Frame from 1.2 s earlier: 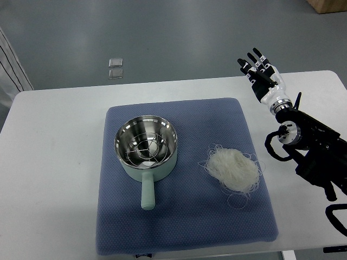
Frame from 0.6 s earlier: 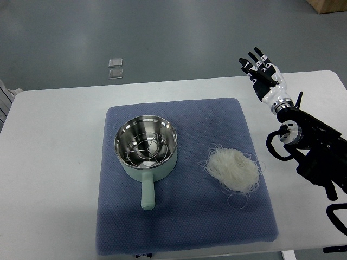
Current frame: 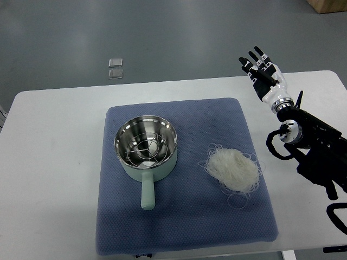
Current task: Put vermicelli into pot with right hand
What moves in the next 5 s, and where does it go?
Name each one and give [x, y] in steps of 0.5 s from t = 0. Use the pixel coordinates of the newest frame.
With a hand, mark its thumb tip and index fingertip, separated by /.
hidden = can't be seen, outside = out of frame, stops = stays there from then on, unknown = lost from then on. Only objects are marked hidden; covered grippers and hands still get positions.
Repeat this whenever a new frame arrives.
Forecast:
right white-and-black robot hand: [243, 68]/[256, 47] [242, 66]/[255, 45] [235, 54]/[247, 28] [226, 101]/[209, 59] [233, 105]/[196, 70] [220, 129]/[179, 93] [229, 85]/[204, 39] [267, 31]/[269, 0] [262, 78]/[248, 46] [256, 126]/[226, 93] [248, 169]/[213, 136]

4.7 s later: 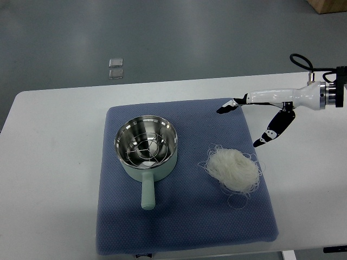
white vermicelli bundle: [233, 170] [233, 170] [233, 170] [234, 171] [233, 153] [232, 131] [231, 109] [198, 118] [166, 127] [147, 136] [145, 143]
right white-and-black robot hand: [254, 146]/[217, 112] [248, 172]/[213, 139] [246, 180]/[213, 148] [245, 188]/[214, 156] [242, 166]/[215, 138] [238, 137]/[218, 114] [234, 108]/[220, 90] [201, 116]/[186, 98] [168, 125]/[152, 106] [149, 133]/[131, 113] [147, 138]/[122, 109]

